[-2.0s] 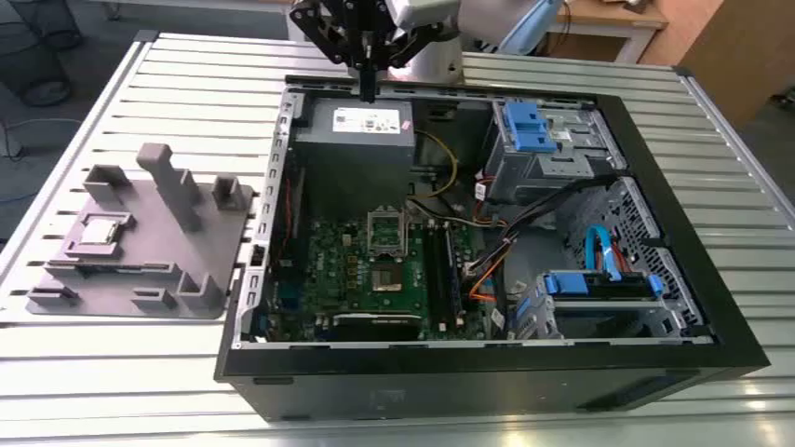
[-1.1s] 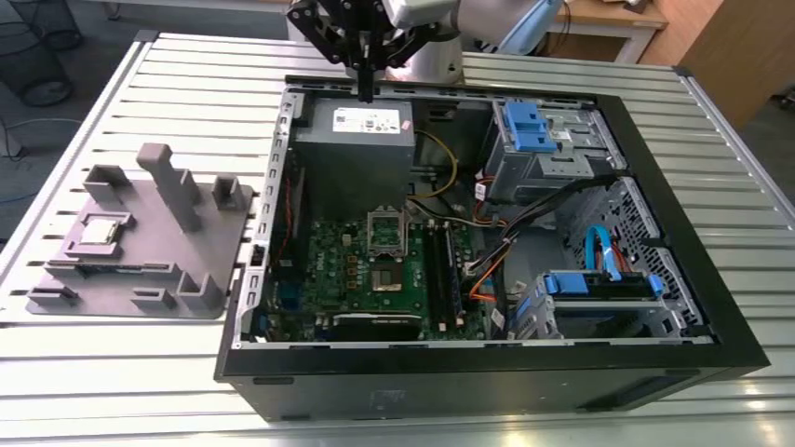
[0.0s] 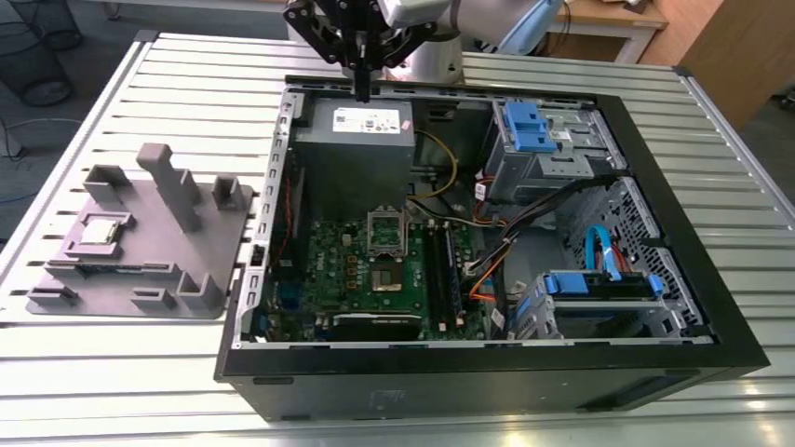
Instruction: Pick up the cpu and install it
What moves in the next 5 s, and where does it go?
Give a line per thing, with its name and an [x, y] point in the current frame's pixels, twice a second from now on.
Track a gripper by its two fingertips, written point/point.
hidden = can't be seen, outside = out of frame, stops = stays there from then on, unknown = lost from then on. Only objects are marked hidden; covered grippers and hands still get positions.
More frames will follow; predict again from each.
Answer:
gripper: [364, 103]/[364, 103] [361, 103]/[361, 103] [361, 103]/[361, 103] [359, 103]/[358, 103] [353, 102]/[352, 102] [347, 102]/[346, 102] [346, 102]/[345, 102] [346, 102]/[345, 102] [345, 103]/[344, 102] [336, 103]/[335, 102] [321, 103]/[321, 103]

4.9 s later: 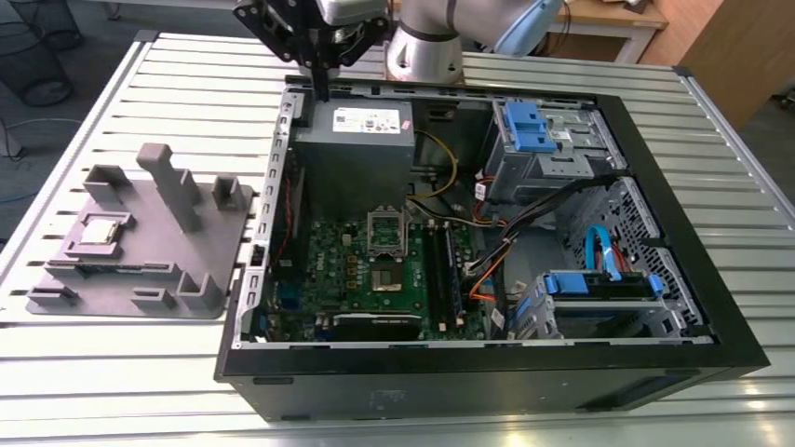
gripper: [325, 103]/[324, 103] [309, 103]/[308, 102] [290, 103]/[289, 102] [269, 103]/[269, 103] [246, 103]/[245, 103] [222, 103]/[222, 103] [198, 103]/[198, 103] [176, 104]/[175, 104] [149, 106]/[148, 106] [139, 110]/[139, 110] [125, 114]/[124, 114]

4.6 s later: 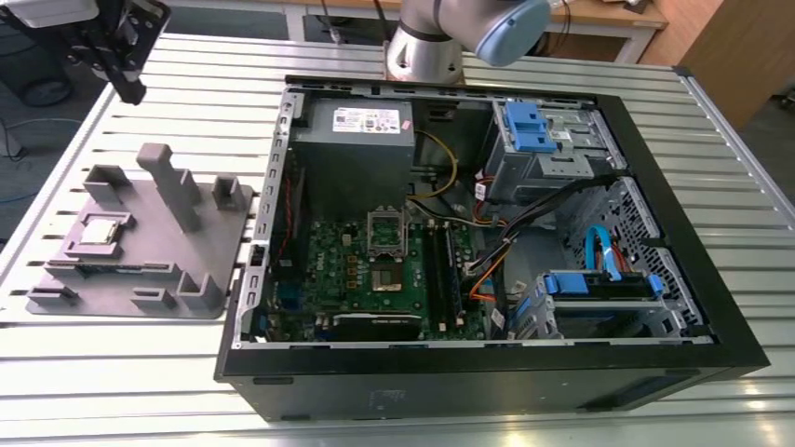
gripper: [136, 111]/[136, 111] [123, 114]/[122, 114] [111, 118]/[110, 118] [98, 123]/[97, 123] [86, 127]/[86, 127] [77, 131]/[77, 131] [73, 132]/[73, 132] stops

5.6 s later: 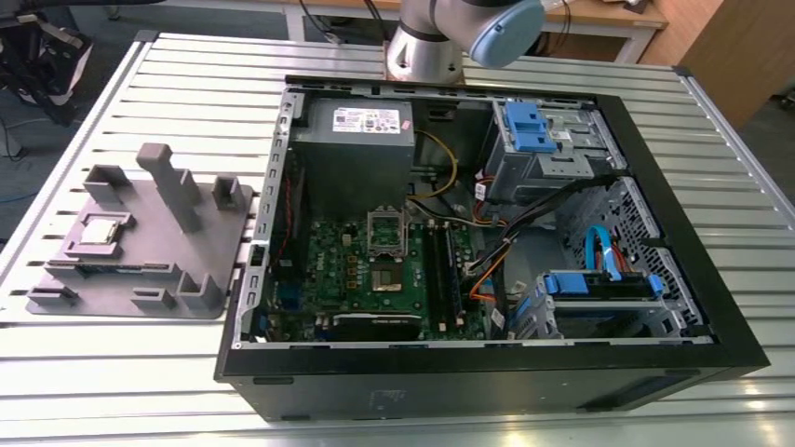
gripper: [71, 133]/[70, 133] [70, 137]/[70, 137] [69, 141]/[69, 141] [68, 145]/[67, 145] [67, 149]/[66, 149] [65, 153]/[65, 153] [64, 156]/[64, 155] [63, 158]/[62, 158] [60, 161]/[60, 161] [58, 165]/[58, 165] [59, 171]/[58, 171]

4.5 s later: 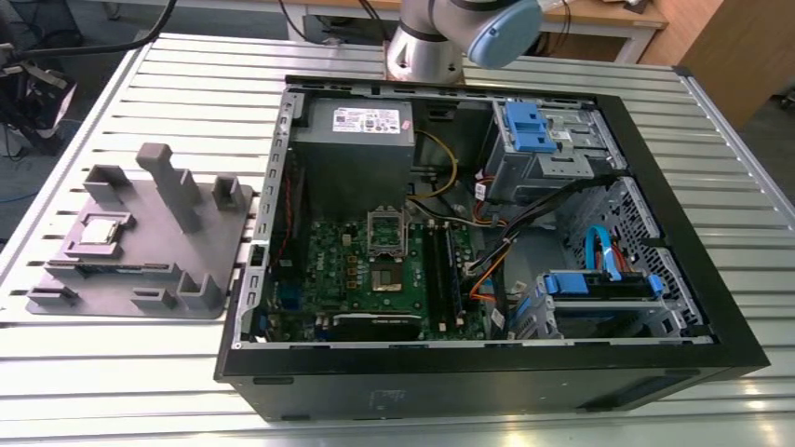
gripper: [58, 165]/[58, 165] [59, 171]/[58, 171] [61, 177]/[60, 177] [62, 183]/[62, 183] [63, 190]/[63, 190] [64, 197]/[64, 197] [66, 202]/[66, 202] [68, 204]/[67, 204] [69, 205]/[68, 205] [72, 209]/[72, 209] [74, 210]/[73, 210]

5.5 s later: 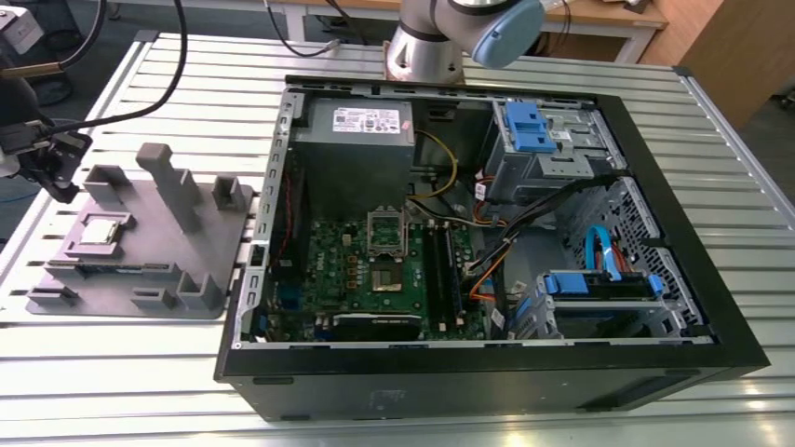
gripper: [74, 211]/[74, 211] [74, 211]/[74, 211] [81, 211]/[67, 211] [89, 211]/[58, 210] [95, 211]/[49, 208] [96, 210]/[47, 208] [98, 212]/[49, 209] [100, 215]/[52, 212] [103, 218]/[55, 215] [106, 221]/[58, 219] [109, 225]/[62, 222]

